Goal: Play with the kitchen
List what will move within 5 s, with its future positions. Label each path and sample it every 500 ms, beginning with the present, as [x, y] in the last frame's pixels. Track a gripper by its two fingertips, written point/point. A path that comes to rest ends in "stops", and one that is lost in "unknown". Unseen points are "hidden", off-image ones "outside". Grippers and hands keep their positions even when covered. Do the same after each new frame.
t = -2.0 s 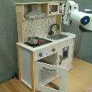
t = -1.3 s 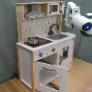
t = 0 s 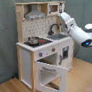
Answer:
gripper: [59, 15]/[60, 23] [57, 22]/[60, 27] [56, 30]/[61, 33] [59, 36]/[63, 38] [61, 40]/[66, 41] [61, 43]/[66, 44] [59, 44]/[64, 44] [57, 46]/[63, 45] [55, 47]/[61, 46] [54, 51]/[60, 49] [53, 51]/[58, 49]

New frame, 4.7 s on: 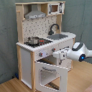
gripper: [54, 52]/[59, 50] [52, 51]/[58, 49] [50, 51]/[56, 49] [50, 51]/[56, 49] [51, 51]/[56, 48] [50, 51]/[56, 49] [50, 51]/[56, 49] [50, 51]/[56, 49] [50, 51]/[55, 49] [53, 50]/[53, 50] [53, 50]/[53, 50]

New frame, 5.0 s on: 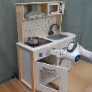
gripper: [53, 50]/[53, 50] [53, 50]/[53, 50] [53, 50]/[53, 50] [53, 50]/[53, 50] [53, 50]/[53, 50] [53, 50]/[53, 50] [53, 50]/[53, 50] [52, 46]/[54, 52] [53, 44]/[54, 50] [52, 40]/[53, 46] [53, 34]/[53, 41]

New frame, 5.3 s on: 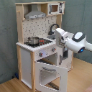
gripper: [53, 31]/[53, 38] [52, 29]/[52, 36] [51, 27]/[52, 34] [51, 25]/[51, 32] [50, 22]/[51, 30] [50, 20]/[51, 29] [50, 19]/[51, 28] [50, 19]/[51, 28] [50, 19]/[52, 28] [50, 19]/[53, 28] [50, 19]/[54, 28]

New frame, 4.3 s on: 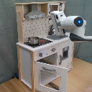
gripper: [50, 20]/[53, 29] [50, 19]/[54, 28] [50, 19]/[54, 27] [50, 19]/[54, 27] [49, 21]/[54, 28] [48, 24]/[53, 30] [47, 26]/[53, 32] [47, 28]/[54, 33] [48, 30]/[55, 34] [47, 32]/[54, 35] [46, 33]/[54, 36]

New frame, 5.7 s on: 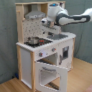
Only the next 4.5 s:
small steel pot: [34, 40] [34, 40] [34, 40] [34, 40] [34, 40] [34, 40] [34, 40] [34, 40] [34, 40] [38, 37]
gripper: [45, 34]/[52, 36] [43, 34]/[50, 37] [41, 35]/[48, 37] [39, 35]/[47, 37] [38, 35]/[45, 37] [37, 35]/[45, 37] [37, 37]/[45, 38] [38, 42]/[42, 42] [40, 42]/[40, 42] [44, 38]/[44, 38]

